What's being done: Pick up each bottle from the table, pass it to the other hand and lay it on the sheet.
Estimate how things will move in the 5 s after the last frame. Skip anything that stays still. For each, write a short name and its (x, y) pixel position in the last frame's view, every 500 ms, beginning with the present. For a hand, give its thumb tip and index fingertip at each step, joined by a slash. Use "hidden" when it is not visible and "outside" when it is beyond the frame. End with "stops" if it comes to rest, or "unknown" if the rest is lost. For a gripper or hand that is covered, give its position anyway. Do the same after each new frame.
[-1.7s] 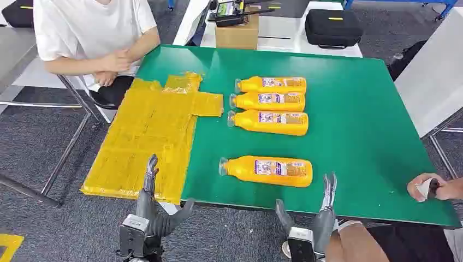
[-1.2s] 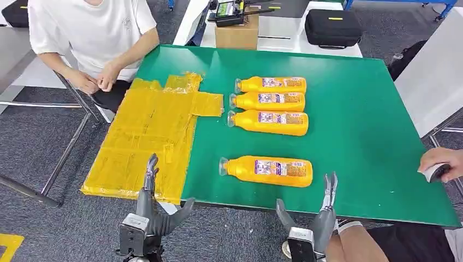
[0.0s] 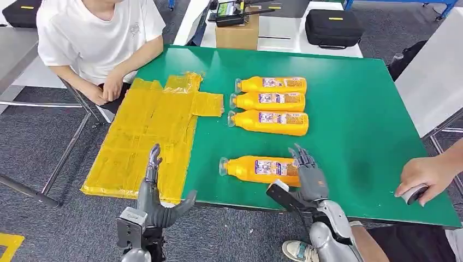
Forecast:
orange detergent bottle: (268, 171) (266, 165) (265, 159) (266, 155) (256, 154) (237, 155) (207, 165) (189, 179) (187, 176) (186, 167) (184, 158)
grey and white handheld device: (415, 193) (422, 193) (427, 191) (437, 193) hidden hidden hidden hidden hidden hidden hidden
left robot hand: (194, 192)/(158, 145) (195, 191)/(159, 143) (196, 189)/(159, 142) (196, 184)/(159, 140) (194, 188)/(164, 147) (189, 198)/(172, 159) (178, 196)/(179, 158) (170, 188)/(176, 152) (173, 186)/(174, 147) (182, 185)/(170, 147) (191, 184)/(167, 146)
right robot hand: (277, 185)/(290, 148) (272, 178)/(283, 143) (269, 171)/(277, 140) (275, 170)/(277, 141) (265, 177)/(270, 147) (240, 185)/(254, 153) (215, 194)/(226, 158) (199, 206)/(206, 169) (193, 202)/(202, 166) (191, 194)/(202, 158) (190, 185)/(202, 151)
human hand (person in black shorts): (421, 203)/(396, 195) (425, 203)/(404, 191) (429, 201)/(411, 187) (441, 202)/(421, 193) (453, 211)/(434, 202) (457, 228)/(441, 216) (450, 255)/(431, 241) outside outside outside outside

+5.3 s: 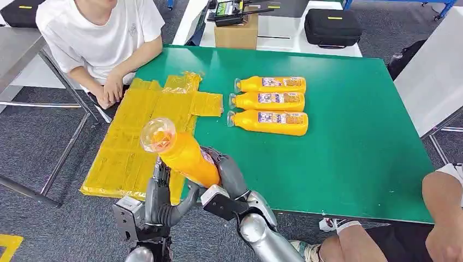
orange detergent bottle: (184, 155) (177, 161) (176, 165) (170, 169) (168, 167) (169, 160) (170, 153) (162, 136) (167, 130) (168, 133) (158, 134)
left robot hand: (195, 184)/(165, 146) (195, 191)/(163, 150) (192, 198)/(165, 155) (197, 190)/(170, 144) (198, 183)/(169, 139) (195, 176)/(166, 140) (193, 169)/(162, 141) (178, 153)/(153, 122) (174, 148)/(159, 116) (173, 151)/(164, 121) (163, 150)/(161, 121)
right robot hand: (189, 182)/(202, 148) (183, 187)/(192, 152) (185, 187)/(190, 152) (182, 194)/(185, 156) (180, 197)/(183, 154) (179, 196)/(185, 148) (178, 196)/(187, 143) (173, 190)/(177, 140) (172, 186)/(172, 140) (169, 199)/(164, 154) (163, 220)/(148, 176)
human hand (person in white shirt) on the left: (109, 98)/(111, 106) (109, 98)/(111, 106) (109, 98)/(111, 106) (109, 98)/(111, 106) (109, 98)/(111, 106) (109, 98)/(111, 106) (109, 98)/(111, 106) (109, 98)/(111, 106) (105, 97)/(105, 105) (110, 86)/(109, 96) (121, 69)/(121, 80)
human hand (person in white shirt) on the right: (104, 90)/(107, 102) (106, 90)/(108, 102) (104, 90)/(107, 102) (105, 90)/(108, 103) (105, 90)/(108, 103) (105, 90)/(108, 102) (105, 90)/(108, 102) (106, 90)/(108, 102) (108, 90)/(111, 103) (110, 88)/(114, 100) (112, 85)/(115, 96)

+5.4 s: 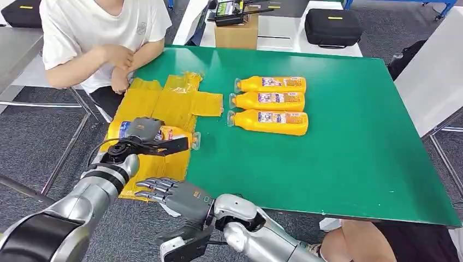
orange detergent bottle: (150, 135) (150, 138) (153, 143) (155, 148) (158, 152) (158, 152) (157, 146) (154, 114) (152, 94) stops
orange detergent bottle: (269, 122) (269, 122) (267, 138) (265, 157) (263, 172) (263, 173) (264, 173) (264, 173) (263, 168) (262, 162) (258, 159)
grey and white handheld device: hidden hidden hidden hidden hidden hidden hidden hidden (418, 181) (417, 193) (415, 196)
left robot hand: (156, 150)/(158, 121) (156, 153)/(160, 123) (162, 157)/(167, 126) (168, 162)/(176, 128) (174, 163)/(180, 126) (173, 149)/(171, 108) (166, 137)/(152, 94) (129, 137)/(94, 95) (110, 141)/(63, 98) (117, 146)/(73, 100) (125, 143)/(83, 97)
right robot hand: (158, 237)/(135, 193) (161, 240)/(136, 194) (164, 239)/(139, 192) (167, 237)/(143, 189) (170, 235)/(147, 186) (175, 231)/(153, 182) (189, 224)/(171, 176) (239, 202)/(239, 158) (273, 184)/(284, 143) (276, 175)/(288, 137) (273, 171)/(278, 138)
human hand (person in white shirt) on the left: (130, 55)/(130, 68) (151, 41)/(157, 51) (189, 77)/(191, 89) (232, 125)/(227, 140) (251, 161)/(241, 177) (177, 142)/(168, 158) (119, 122)/(112, 139) (125, 99)/(124, 119) (119, 88)/(123, 108) (107, 94)/(111, 109) (111, 94)/(111, 106)
human hand (person in white shirt) on the right: (113, 83)/(116, 93) (114, 83)/(118, 90) (114, 83)/(118, 91) (114, 85)/(118, 92) (114, 85)/(118, 93) (114, 85)/(118, 92) (113, 84)/(118, 92) (113, 81)/(117, 89) (112, 80)/(116, 89) (112, 84)/(115, 94) (111, 89)/(114, 102)
human hand (person in black shorts): outside outside outside outside outside outside outside outside (424, 192)/(400, 184) (423, 203)/(400, 195) (420, 206)/(400, 195)

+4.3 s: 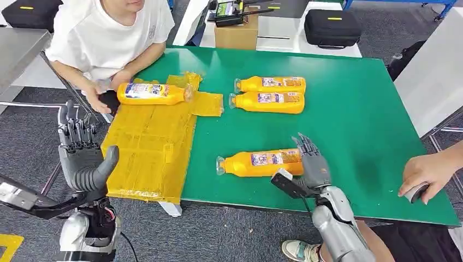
orange detergent bottle: (263, 163) (260, 160) (255, 157) (251, 156) (247, 147) (223, 150) (185, 164) (176, 166) (170, 170) (170, 168) (172, 157)
grey and white handheld device: (417, 192) (415, 195) (415, 194) (441, 191) hidden hidden hidden hidden hidden hidden (451, 225)
left robot hand: (114, 147)/(69, 101) (122, 144)/(79, 98) (129, 141)/(91, 95) (142, 147)/(109, 102) (163, 166)/(137, 127) (186, 185)/(161, 140) (207, 197)/(179, 139) (200, 192)/(182, 138) (193, 190)/(185, 141) (195, 186)/(184, 144) (193, 175)/(174, 140)
right robot hand: (278, 177)/(292, 137) (274, 172)/(282, 138) (272, 169)/(273, 140) (273, 173)/(269, 144) (264, 172)/(269, 141) (240, 177)/(249, 142) (210, 189)/(216, 149) (199, 192)/(203, 149) (194, 195)/(192, 150) (190, 196)/(190, 149) (190, 201)/(203, 148)
human hand (person in white shirt) on the left: (106, 93)/(111, 111) (109, 94)/(111, 107) (110, 96)/(111, 107) (110, 99)/(112, 110) (111, 101)/(112, 112) (111, 101)/(112, 112) (111, 101)/(112, 112) (114, 101)/(112, 111) (117, 94)/(112, 105) (140, 70)/(139, 78) (239, 70)/(246, 77)
human hand (person in white shirt) on the right: (112, 82)/(116, 91) (112, 87)/(114, 99) (111, 90)/(114, 103) (111, 90)/(114, 103) (111, 90)/(114, 103) (111, 90)/(114, 103) (111, 90)/(113, 103) (113, 86)/(115, 99) (116, 83)/(118, 94) (117, 80)/(120, 88) outside
human hand (person in black shorts): (424, 202)/(399, 195) (421, 205)/(400, 195) (420, 203)/(401, 193) (444, 199)/(431, 198) (461, 212)/(451, 209) outside outside outside outside outside (457, 222)/(437, 233)

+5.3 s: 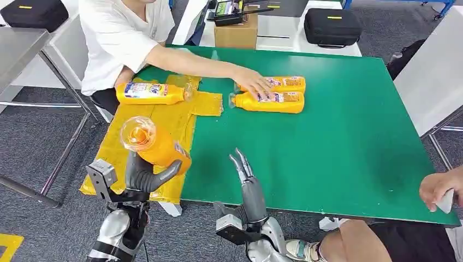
orange detergent bottle: (159, 147) (168, 146) (157, 155) (160, 151) (161, 151) (157, 149) (153, 132) (149, 115) (147, 109) stops
orange detergent bottle: (268, 102) (268, 102) (264, 151) (260, 168) (260, 170) (260, 169) (259, 166) (259, 163) (256, 159) (250, 158) (249, 151)
grey and white handheld device: (445, 200) (459, 200) (456, 197) (451, 192) (438, 184) (413, 171) (407, 178) (400, 185) (398, 193) (402, 195) (416, 191)
left robot hand: (179, 162)/(152, 132) (166, 164)/(158, 132) (153, 169)/(163, 140) (162, 166)/(172, 132) (176, 161)/(176, 123) (168, 138)/(150, 100) (161, 143)/(133, 103) (154, 148)/(116, 105) (155, 152)/(118, 109) (158, 153)/(126, 110) (160, 159)/(129, 118)
right robot hand: (216, 204)/(231, 155) (250, 206)/(258, 159) (258, 208)/(263, 161) (262, 202)/(268, 157) (265, 199)/(273, 156) (258, 203)/(270, 160) (264, 191)/(277, 151) (270, 178)/(283, 142) (272, 171)/(281, 139) (273, 173)/(275, 142) (269, 173)/(273, 143)
human hand (person in white shirt) on the left: (265, 82)/(274, 97) (264, 88)/(273, 100) (266, 140)/(263, 151) (254, 142)/(253, 154) (202, 100)/(208, 108) (126, 134)/(122, 152) (114, 124)/(111, 139) (103, 114)/(101, 127) (107, 102)/(106, 113) (112, 97)/(112, 108) (112, 97)/(111, 109)
human hand (person in black shorts): (455, 202)/(433, 210) (461, 203)/(449, 208) (461, 200)/(449, 208) (459, 197)/(441, 202) (448, 191)/(426, 190) (417, 179)/(397, 169) (410, 187)/(391, 177) (403, 196)/(384, 185) (401, 203)/(383, 192) (406, 206)/(388, 197) (423, 197)/(406, 199)

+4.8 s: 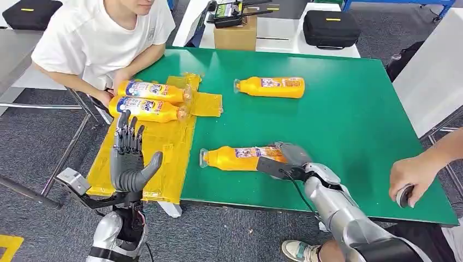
orange detergent bottle: (247, 158) (252, 141) (258, 136) (248, 139) (192, 164) (198, 177) (195, 175) (192, 173) (189, 170) (171, 173) (153, 167)
grey and white handheld device: (405, 195) (432, 183) hidden hidden hidden hidden hidden hidden (450, 236) (437, 200) (451, 191)
left robot hand: (159, 153)/(128, 111) (162, 169)/(131, 129) (180, 190)/(151, 140) (200, 205)/(171, 148) (208, 199)/(179, 146) (211, 204)/(190, 135) (210, 200)/(189, 139) (208, 196)/(188, 144) (207, 193)/(187, 148) (190, 192)/(167, 153) (168, 183)/(141, 151)
right robot hand: (273, 176)/(271, 144) (263, 168)/(275, 140) (260, 167)/(280, 141) (249, 172)/(271, 145) (209, 192)/(218, 152) (211, 200)/(214, 156) (209, 202)/(211, 154) (207, 204)/(207, 152) (205, 206)/(204, 150) (241, 193)/(250, 150) (271, 188)/(284, 150)
human hand (person in white shirt) on the left: (112, 97)/(112, 109) (111, 97)/(110, 110) (109, 97)/(109, 111) (108, 98)/(109, 111) (109, 98)/(109, 111) (109, 98)/(110, 111) (109, 98)/(110, 111) (109, 98)/(110, 111) (109, 98)/(110, 111) (108, 83)/(105, 92) (208, 62)/(211, 70)
human hand (person in black shorts): (411, 206)/(393, 200) (442, 185)/(427, 197) (454, 206)/(441, 210) (460, 230)/(448, 222) outside outside outside outside (460, 231)/(440, 245) (456, 206)/(425, 212) (459, 198)/(439, 202)

